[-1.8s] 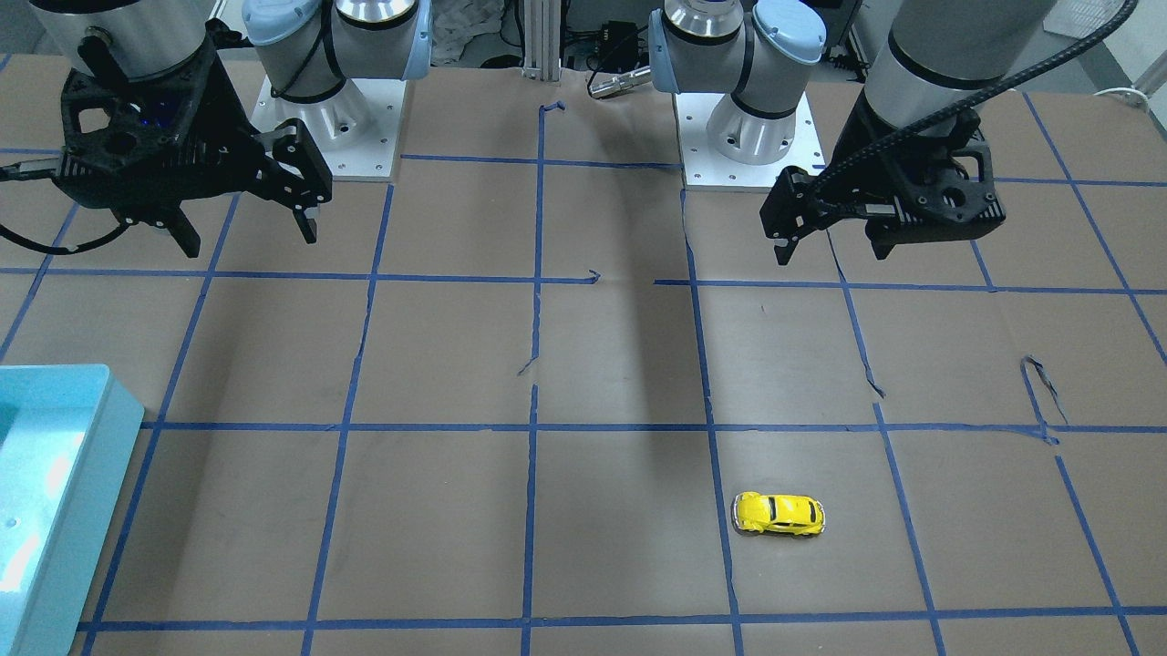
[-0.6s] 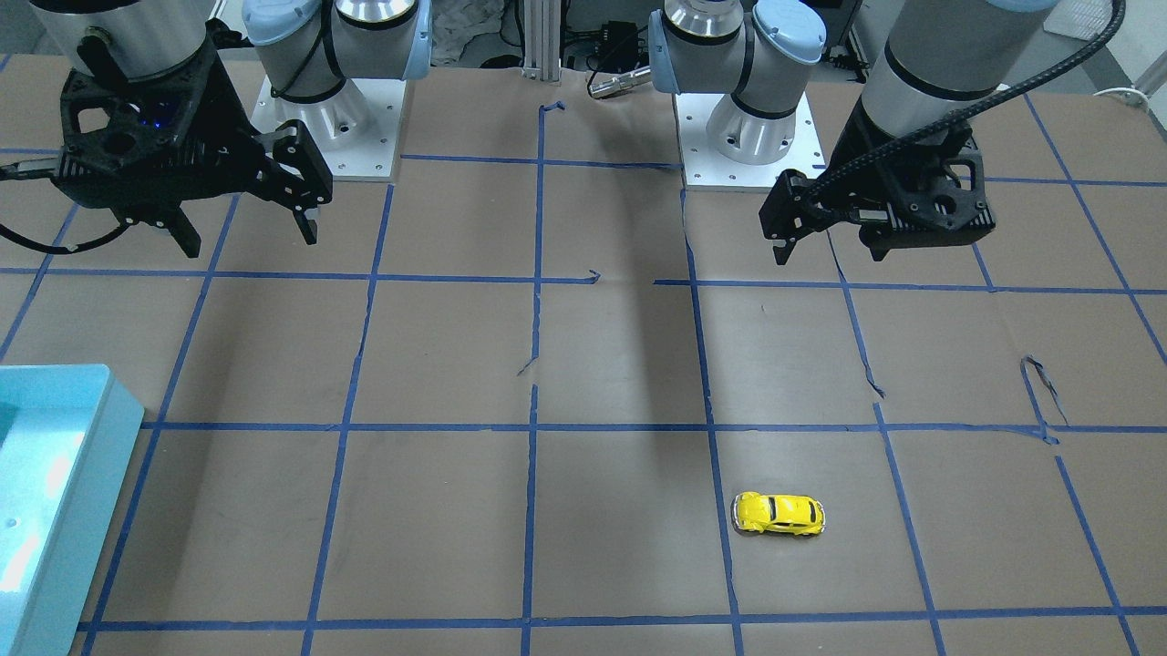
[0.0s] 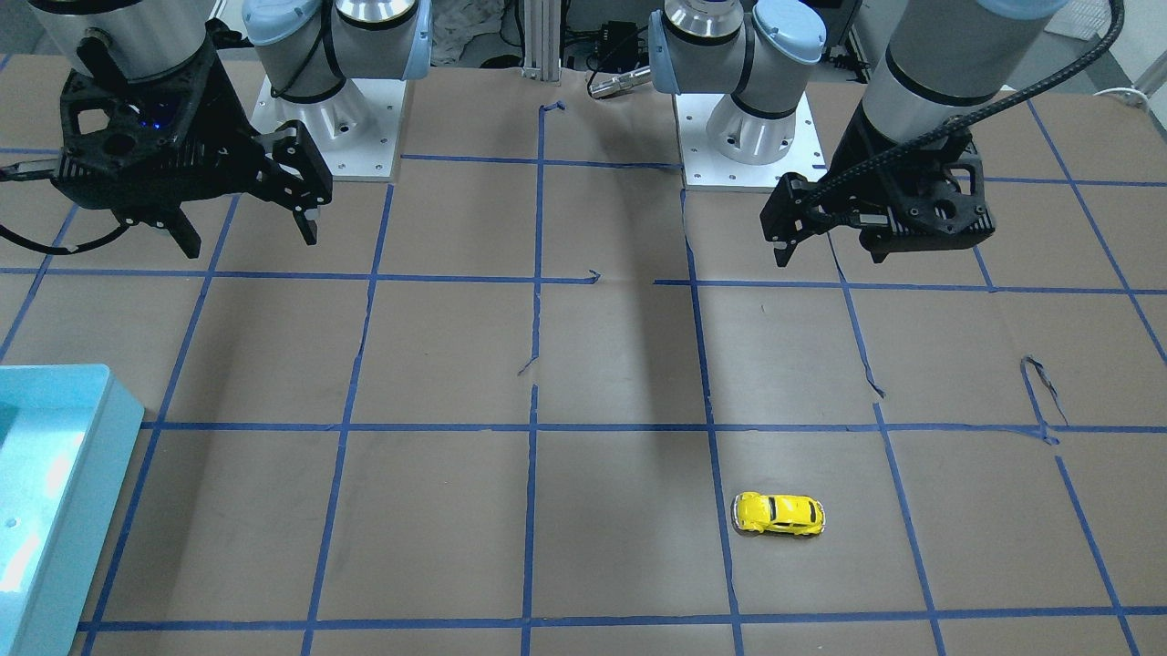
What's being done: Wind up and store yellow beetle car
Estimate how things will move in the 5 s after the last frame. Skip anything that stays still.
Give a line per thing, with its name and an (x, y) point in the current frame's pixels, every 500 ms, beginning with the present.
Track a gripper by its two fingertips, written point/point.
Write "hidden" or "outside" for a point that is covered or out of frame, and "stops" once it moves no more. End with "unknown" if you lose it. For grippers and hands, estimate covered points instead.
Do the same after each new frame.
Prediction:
yellow beetle toy car: (779, 514) (779, 514) (779, 514) (779, 514) (779, 514) (779, 514) (779, 514) (779, 514) (779, 514) (768, 513) (732, 512)
robot's left gripper: (872, 256)/(785, 259) (861, 258)/(775, 259) (859, 258)/(774, 259) (859, 261)/(774, 261) (886, 297)/(803, 305) (884, 354)/(823, 389) (842, 403)/(823, 465) (824, 457)/(816, 522) (802, 470)/(798, 534) (795, 476)/(794, 540) (791, 502)/(791, 532)

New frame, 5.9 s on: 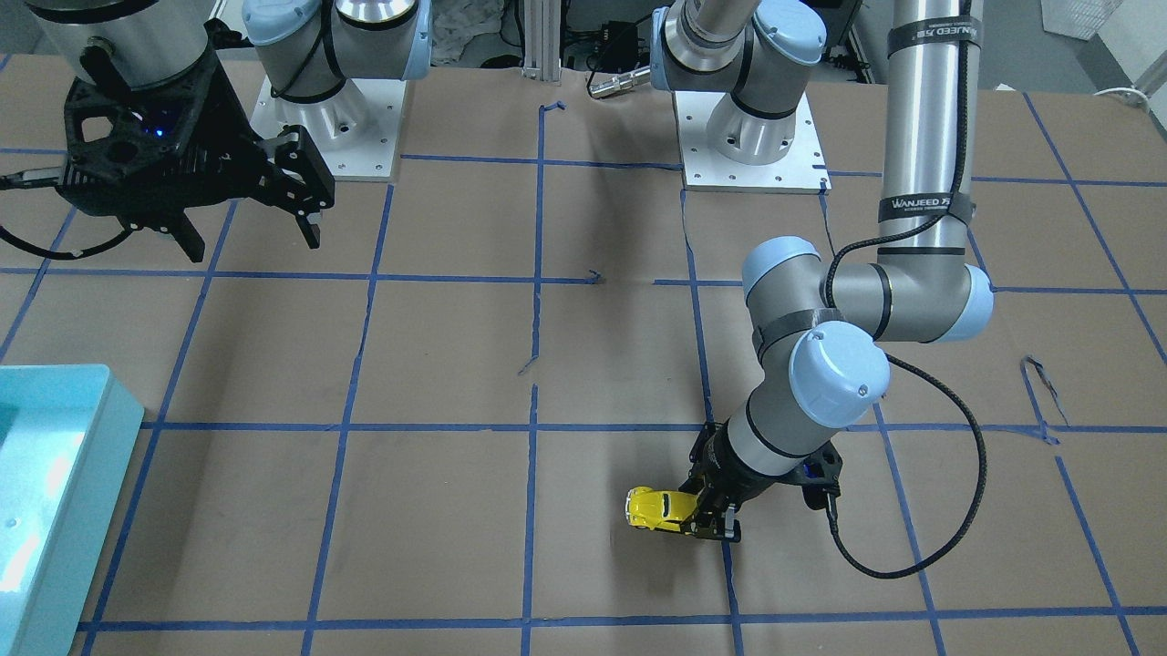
yellow beetle toy car: (669, 510) (674, 514) (699, 520) (737, 528) (786, 528) (835, 528) (845, 524) (836, 517) (827, 509) (645, 485) (440, 459)
robot's left gripper: (688, 489)/(689, 520) (688, 492)/(688, 522) (714, 501)/(716, 532) (748, 507)/(752, 538) (808, 512)/(813, 543) (850, 512)/(856, 543) (897, 510)/(902, 540) (926, 507)/(933, 538) (939, 489)/(953, 555) (951, 484)/(946, 548) (941, 437)/(907, 491)

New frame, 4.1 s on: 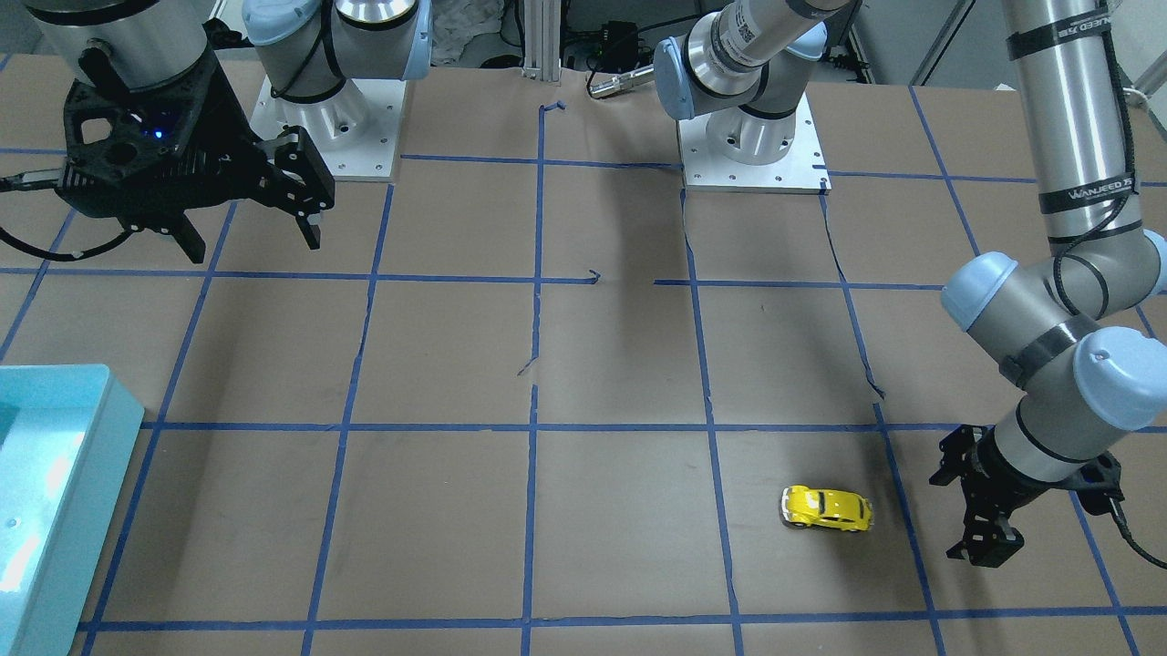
yellow beetle toy car: (826, 508) (617, 481) (414, 456) (255, 436) (216, 432) (186, 428) stops
robot's left gripper: (940, 489)/(955, 555) (950, 482)/(940, 545) (944, 426)/(905, 478) (953, 339)/(890, 375) (917, 293)/(843, 321) (901, 268)/(814, 278) (891, 251)/(803, 252) stops
robot's right gripper: (319, 238)/(221, 249) (319, 238)/(221, 249) (319, 239)/(221, 250) (319, 239)/(221, 250) (319, 238)/(221, 249) (318, 239)/(220, 249) (311, 239)/(213, 249) (300, 253)/(203, 267) (246, 314)/(158, 353) (207, 399)/(136, 461) (204, 409)/(165, 479)

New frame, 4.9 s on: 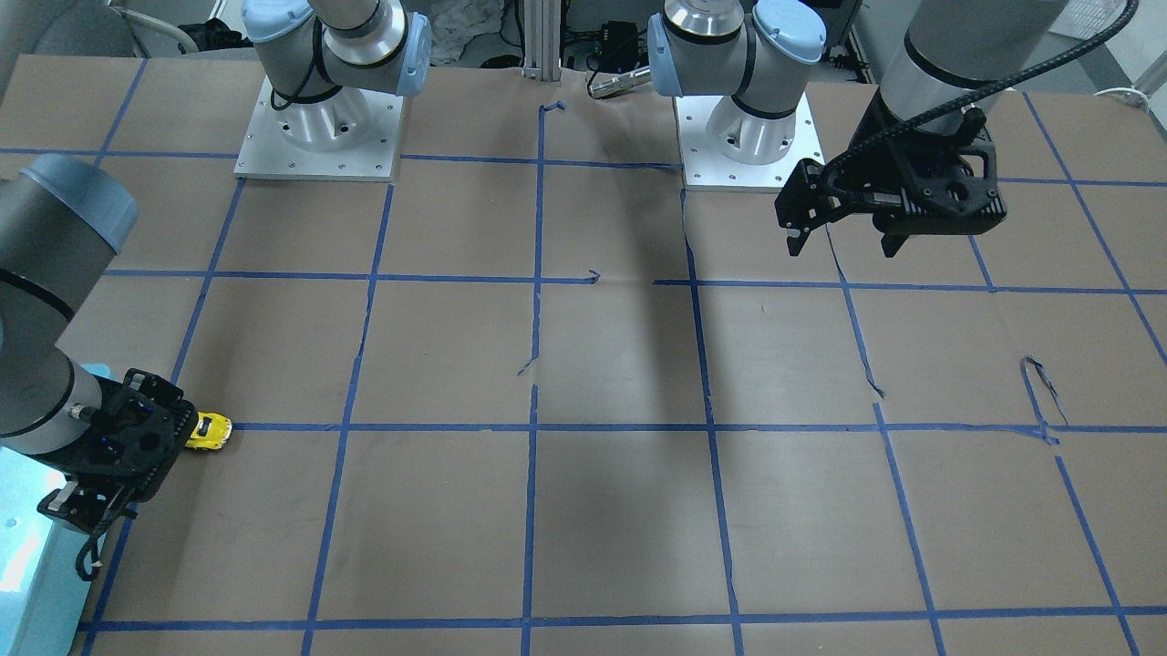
yellow beetle toy car: (186, 428) (186, 428) (186, 428) (186, 429) (189, 430) (191, 431) hidden hidden hidden hidden (11, 523)
robot's right gripper: (201, 411)/(157, 481) (209, 396)/(184, 462) (213, 382)/(190, 443) (221, 377)/(198, 438) (223, 392)/(210, 427) (223, 395)/(213, 423) (187, 394)/(174, 427) (60, 420)/(43, 455) (6, 465)/outside (45, 476)/(32, 507) (72, 470)/(59, 503)

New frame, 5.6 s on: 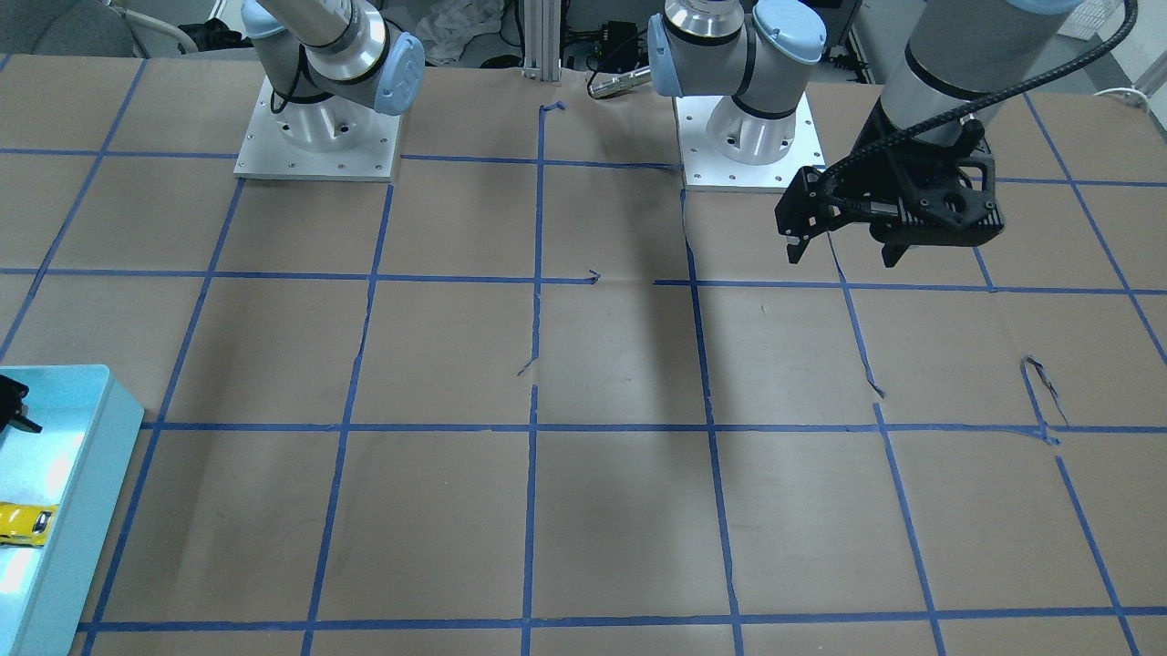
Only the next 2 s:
robot's right gripper: (72, 409)/(29, 480) (175, 359)/(102, 423) (291, 323)/(198, 357) (300, 252)/(205, 251) (312, 236)/(217, 232)

